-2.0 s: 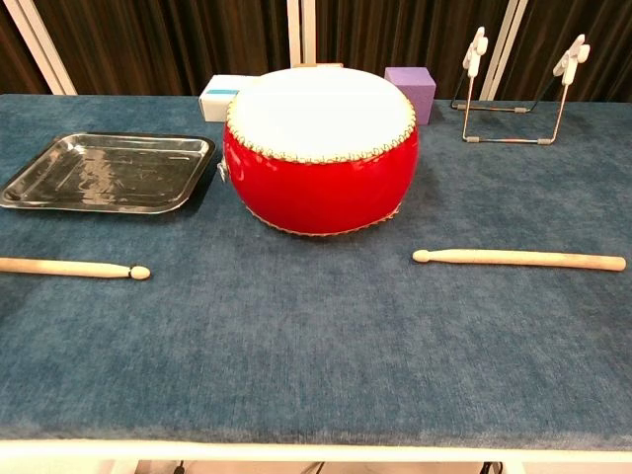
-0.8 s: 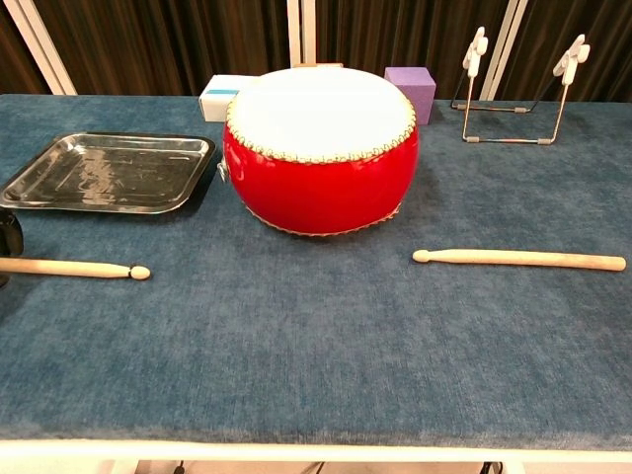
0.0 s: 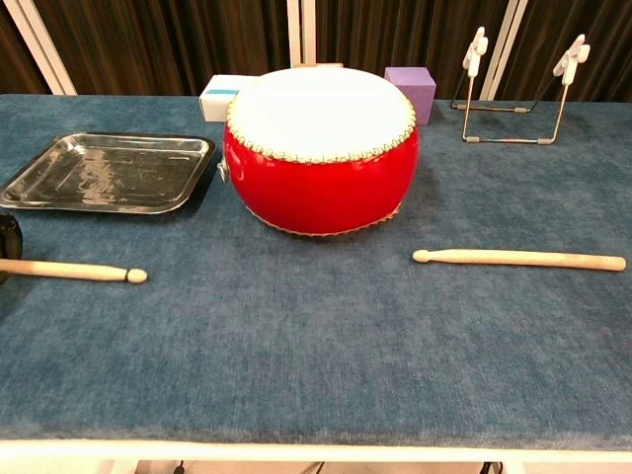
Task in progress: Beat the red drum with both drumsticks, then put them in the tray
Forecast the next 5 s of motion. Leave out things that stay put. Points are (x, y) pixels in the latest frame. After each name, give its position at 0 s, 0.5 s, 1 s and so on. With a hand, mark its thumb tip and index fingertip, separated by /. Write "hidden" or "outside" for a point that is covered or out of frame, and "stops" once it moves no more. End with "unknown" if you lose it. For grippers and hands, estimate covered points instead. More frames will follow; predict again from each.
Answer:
wooden drumstick with black band: (50, 270) (58, 223) (80, 212) (99, 207) (93, 208) (86, 202) (67, 175) (74, 117) (144, 92) (153, 64) (183, 101)
plain wooden drumstick: (519, 259) (519, 259) (519, 259) (519, 259) (519, 259) (520, 255) (524, 234) (533, 146) (499, 31) (463, 78) (454, 47)
left robot hand: (5, 277)/(16, 260) (9, 242)/(14, 223) (32, 230)/(38, 210) (50, 224)/(57, 204) (43, 227)/(50, 207) (37, 221)/(43, 201) (22, 197)/(29, 177) (34, 139)/(39, 119) (105, 104)/(98, 82) (118, 76)/(120, 56) (150, 112)/(152, 94)
right robot hand: outside outside outside (598, 265)/(577, 214) (572, 273)/(564, 245) (567, 266)/(562, 247) (573, 246)/(569, 226) (603, 162)/(598, 137) (564, 45)/(559, 21) (512, 87)/(506, 68) (511, 56)/(505, 34)

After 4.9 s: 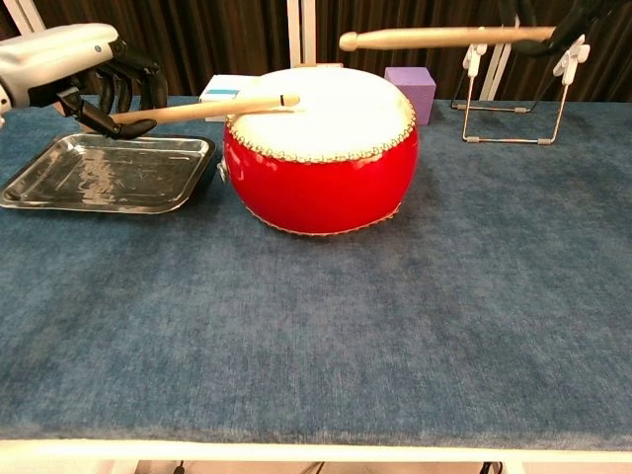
wooden drumstick with black band: (190, 112) (158, 59) (199, 98) (150, 45) (71, 88) (59, 137) (61, 170) stops
plain wooden drumstick: (454, 37) (453, 89) (471, 31) (457, 57) hidden (583, 1) (538, 23) (482, 34) (421, 38) (370, 34) (343, 36)
left robot hand: (156, 122)/(159, 106) (123, 69)/(126, 48) (166, 109)/(173, 89) (115, 60)/(120, 39) (38, 100)/(41, 81) (31, 145)/(35, 129) (34, 165)/(59, 132) (41, 114)/(67, 83) (84, 62)/(106, 34) (166, 37)/(182, 11) (208, 52)/(221, 23)
right robot hand: (512, 46)/(508, 24) (503, 94)/(497, 76) (522, 39)/(519, 18) (509, 65)/(502, 42) outside outside (612, 38)/(609, 13) (546, 44)/(541, 21) (478, 46)/(472, 24) (425, 44)/(420, 22) (396, 47)/(391, 24)

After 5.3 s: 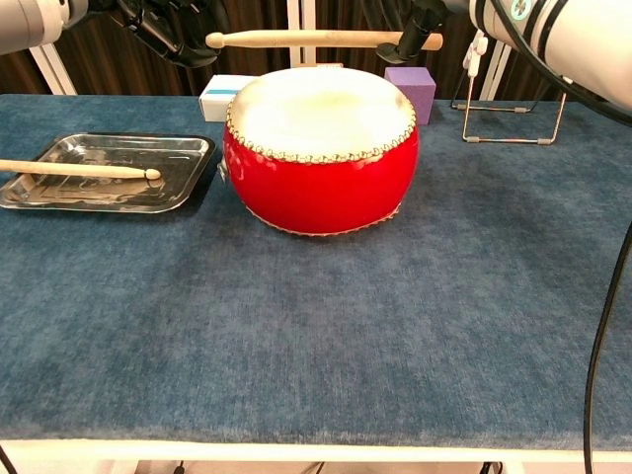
plain wooden drumstick: (325, 39) (296, 41) (290, 44) (287, 44) (287, 45) (275, 59) (238, 37) (109, 27) (39, 53) (20, 75) (53, 78)
left robot hand: (217, 56)/(224, 30) (221, 52)/(226, 28) (227, 53)/(231, 30) (228, 49)/(227, 28) (227, 52)/(225, 31) (223, 52)/(220, 33) (170, 7)/(167, 0) outside outside outside (29, 65)/(20, 23)
right robot hand: (377, 50)/(373, 28) (346, 53)/(343, 31) (340, 57)/(336, 35) (338, 59)/(334, 37) (337, 57)/(336, 34) (346, 63)/(344, 15) (422, 18)/(420, 0) outside outside (584, 29)/(589, 0) (599, 36)/(604, 1)

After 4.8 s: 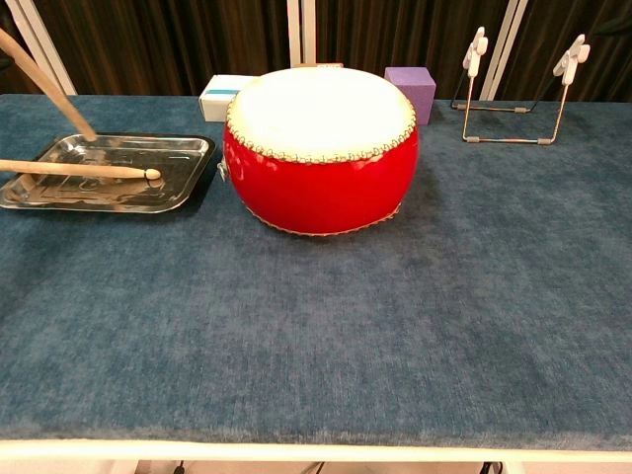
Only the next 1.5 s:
plain wooden drumstick: (38, 76) (76, 80) (121, 112) (154, 191)
left robot hand: (12, 61)/(6, 20) (54, 70)/(41, 28) (86, 92)/(82, 59) (80, 114)/(86, 91)
right robot hand: (592, 32)/(597, 0) (609, 41)/(614, 2) (609, 39)/(616, 0) outside

